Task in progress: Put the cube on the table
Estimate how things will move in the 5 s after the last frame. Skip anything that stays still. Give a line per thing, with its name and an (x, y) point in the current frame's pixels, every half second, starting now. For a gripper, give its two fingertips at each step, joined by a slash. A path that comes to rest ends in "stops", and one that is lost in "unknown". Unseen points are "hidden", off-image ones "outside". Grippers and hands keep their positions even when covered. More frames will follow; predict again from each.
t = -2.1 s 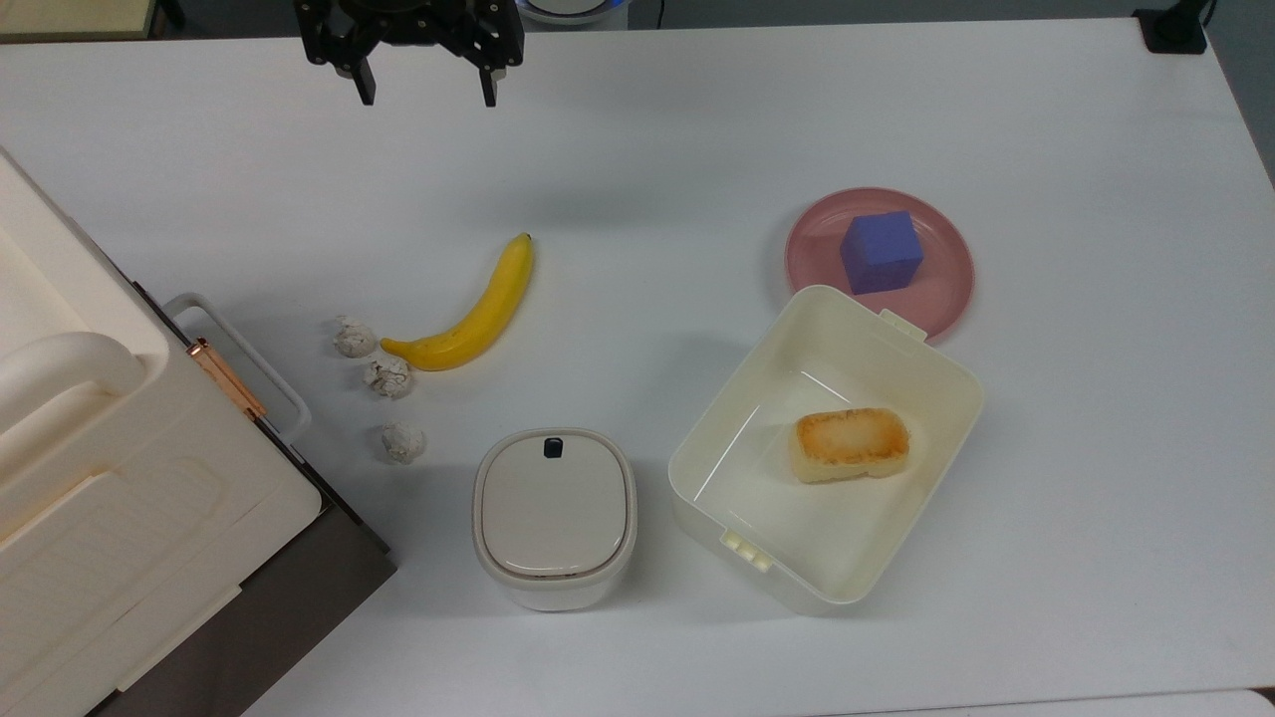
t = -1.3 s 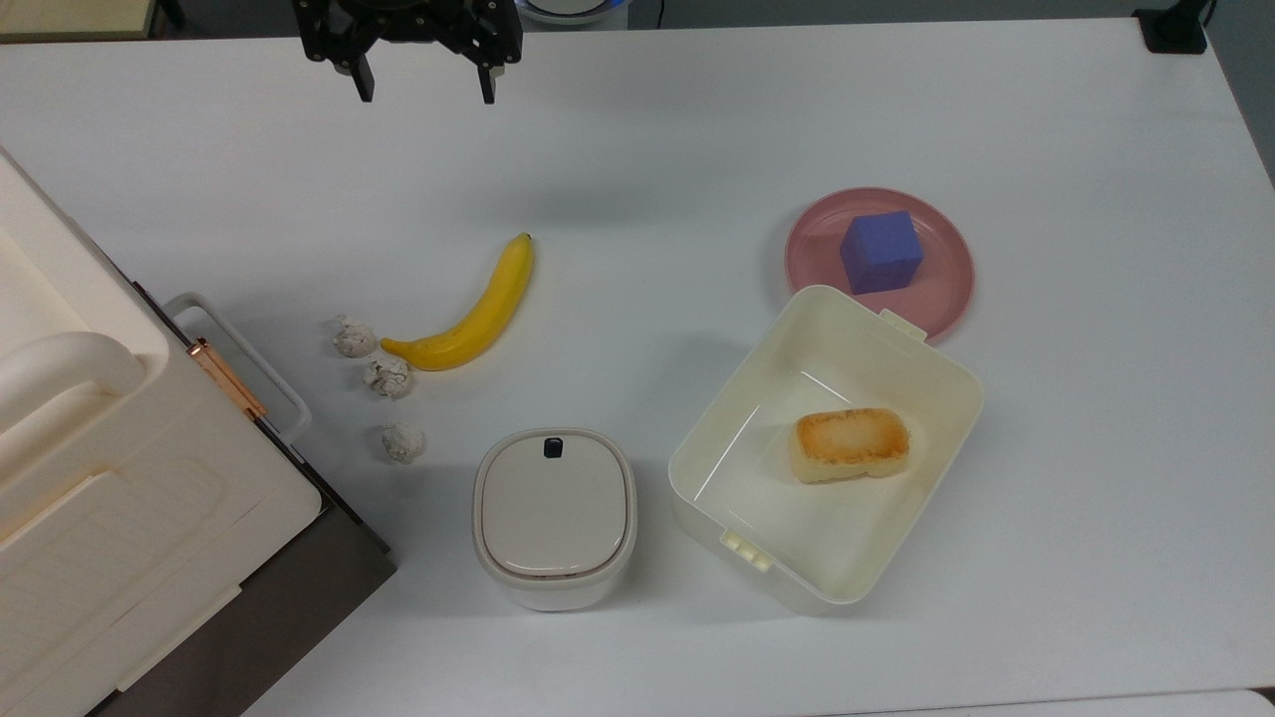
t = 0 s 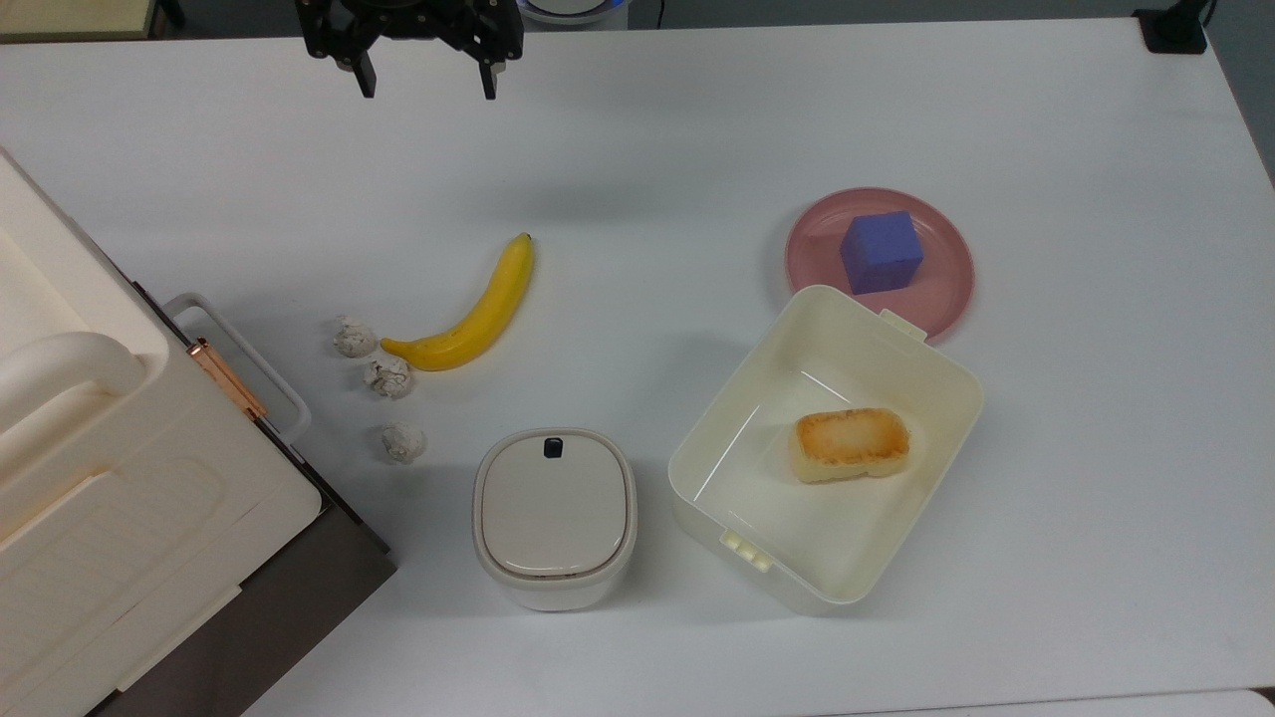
blue cube: (881, 253) (881, 253) (881, 253) (881, 253) (881, 253) (881, 253) (881, 255) (862, 268) (820, 288) (794, 296) (793, 295)
pink plate: (879, 267) (879, 267) (879, 267) (879, 267) (879, 267) (879, 267) (880, 269) (863, 282) (823, 298) (799, 303) (799, 303)
cream plastic container: (825, 448) (825, 448) (825, 448) (825, 448) (825, 448) (825, 448) (825, 448) (821, 455) (805, 472) (793, 482) (793, 482)
toasted bread piece: (849, 444) (849, 444) (849, 444) (849, 444) (849, 444) (849, 444) (849, 444) (843, 449) (824, 459) (809, 464) (809, 464)
gripper: (375, 89)/(485, 92) (376, 88)/(487, 90) (395, 91)/(505, 90) (550, 149)/(648, 130) (753, 181)/(838, 158) (857, 212)/(938, 198) (861, 237)/(940, 225) (853, 253)/(911, 245) (812, 286)/(829, 286) (825, 285)/(825, 285) (835, 285)/(835, 285)

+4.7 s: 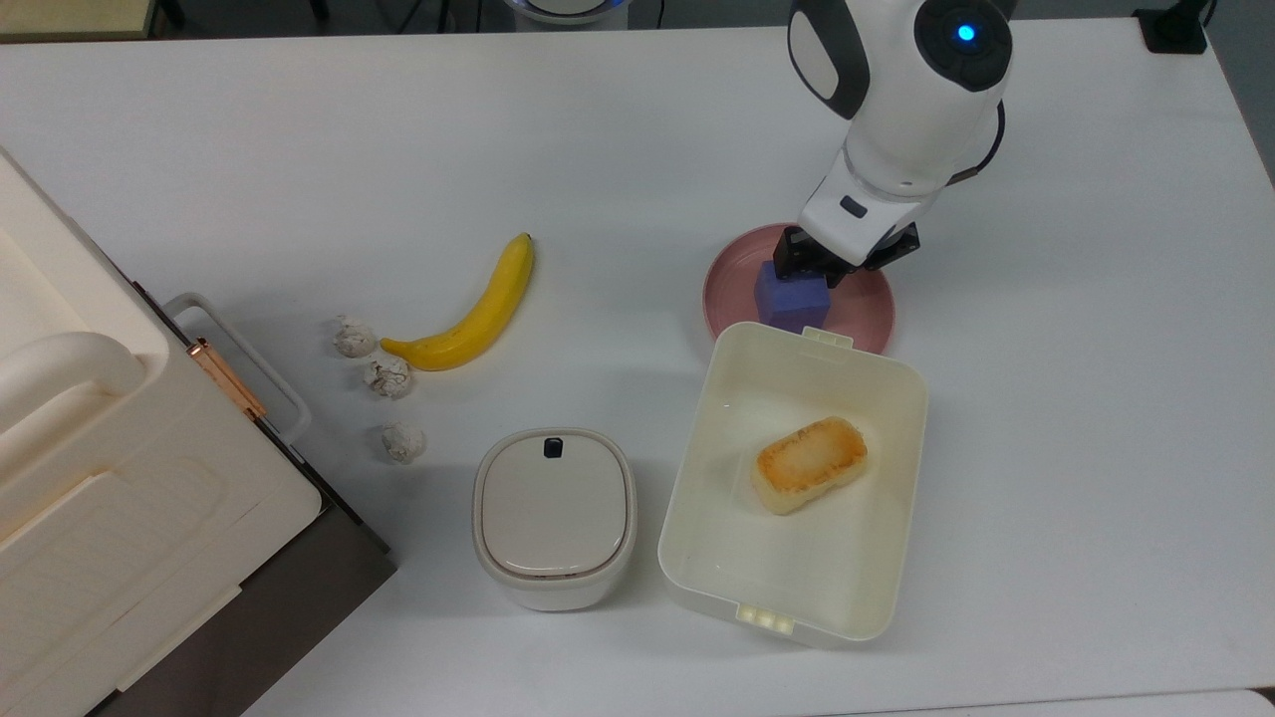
blue cube: (793, 295) (793, 295) (793, 295) (793, 296) (793, 297) (795, 297) (808, 296) (831, 277) (863, 253) (856, 250) (769, 264)
pink plate: (799, 303) (799, 303) (799, 303) (797, 303) (797, 303) (797, 303) (800, 301) (825, 284) (858, 263) stops
gripper: (828, 285)/(828, 285) (810, 279)/(810, 279) (748, 275)/(802, 272) (734, 280)/(818, 274) (744, 297)/(824, 290) (751, 298)/(831, 290) (774, 297)/(821, 292) (803, 279)/(846, 271) (843, 251)/(884, 242) (849, 246)/(891, 238) (737, 255)/(786, 250)

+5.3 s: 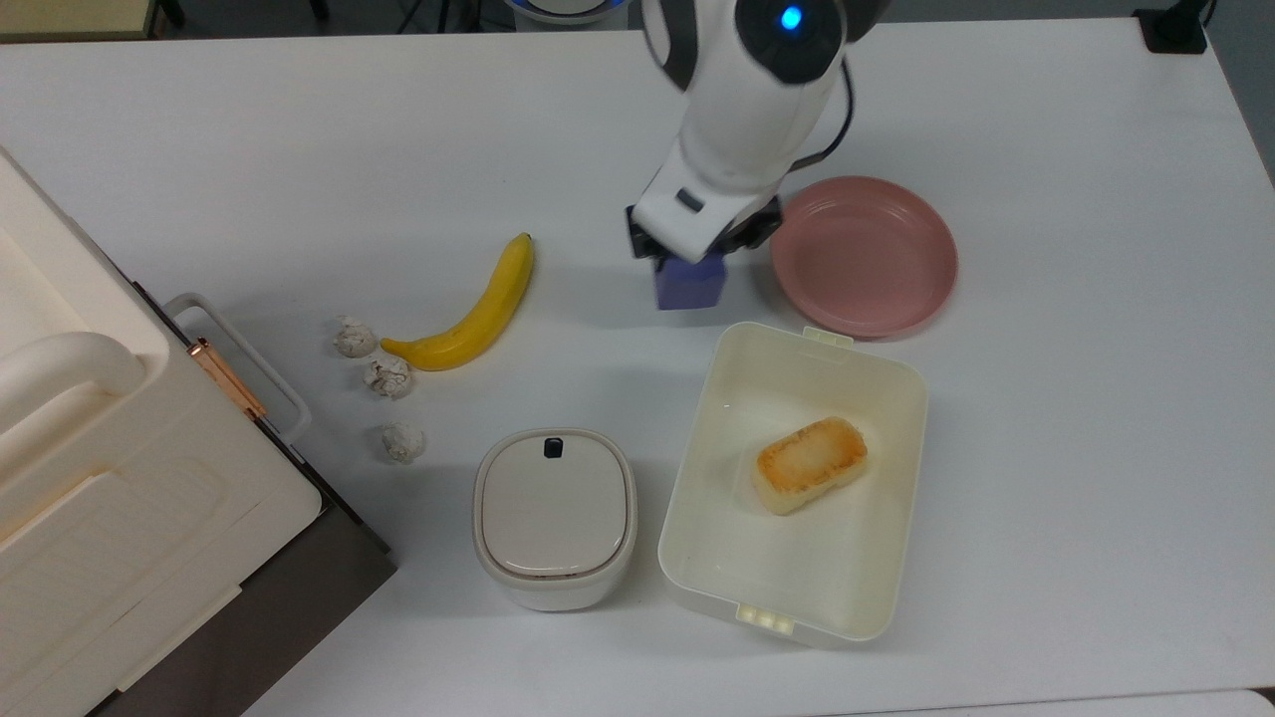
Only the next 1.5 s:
blue cube: (689, 271) (622, 291) (612, 292) (612, 291)
gripper: (661, 266)/(711, 262) (593, 280)/(666, 279) (556, 182)/(655, 184) (486, 128)/(592, 136)

